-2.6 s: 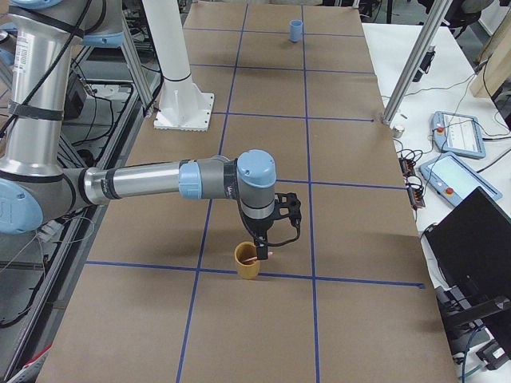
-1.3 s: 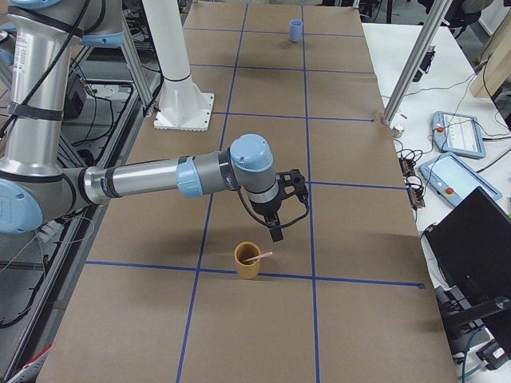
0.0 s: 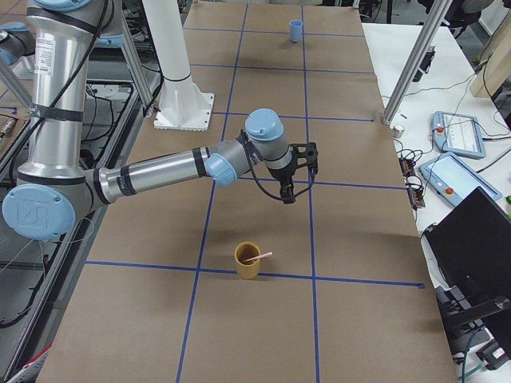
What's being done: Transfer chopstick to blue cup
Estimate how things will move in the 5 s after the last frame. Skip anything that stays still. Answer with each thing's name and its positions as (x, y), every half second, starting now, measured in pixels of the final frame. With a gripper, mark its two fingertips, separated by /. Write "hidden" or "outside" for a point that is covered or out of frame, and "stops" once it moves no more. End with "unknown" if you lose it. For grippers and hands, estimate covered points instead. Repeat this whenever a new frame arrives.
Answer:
blue cup: (295, 31) (295, 31) (296, 31) (296, 31) (297, 32) (300, 37) (296, 52) (286, 74) (277, 96) (271, 104) (270, 105)
robot's left gripper: outside (303, 8)/(298, 14) (300, 20)/(296, 26) (298, 27)/(295, 31) (297, 31)/(297, 31) (301, 31)/(301, 32) (301, 47)/(301, 48) (291, 74)/(291, 74) (277, 94)/(277, 94) (271, 99)/(271, 100) (274, 88)/(273, 97)

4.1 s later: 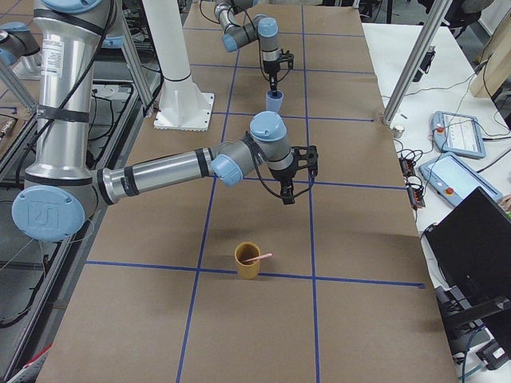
pink chopstick: (256, 259) (256, 259) (256, 259) (256, 259) (256, 259) (256, 258) (256, 258) (256, 257) (256, 256) (258, 251) (269, 220)
robot's left gripper: (274, 97)/(274, 97) (272, 98)/(272, 101) (277, 80)/(275, 89) (299, 35)/(292, 43) (306, 4)/(298, 10) outside/(296, 3) stops
robot's right gripper: (292, 178)/(292, 202) (292, 178)/(292, 202) (292, 180)/(292, 203) (288, 188)/(289, 212) (275, 213)/(271, 239) (276, 232)/(268, 258) (279, 237)/(273, 256) (276, 243)/(271, 255) (272, 248)/(271, 251) (270, 246)/(270, 249) (278, 221)/(277, 224)

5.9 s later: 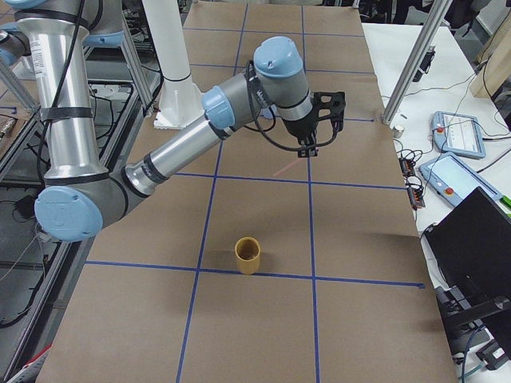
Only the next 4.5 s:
pink chopstick: (289, 166) (282, 131) (276, 97) (272, 84) (272, 86) (272, 91) (274, 93) (278, 95) stops
robot's left gripper: outside/(296, 3) outside outside outside outside outside outside outside stops
robot's right gripper: (313, 154)/(313, 157) (315, 103)/(314, 105) (295, 84)/(294, 85) (283, 76)/(283, 77) (289, 78)/(288, 79) (287, 83)/(286, 85) (287, 82)/(284, 87) (302, 70)/(296, 83) (328, 88)/(326, 104) (323, 162)/(328, 183)

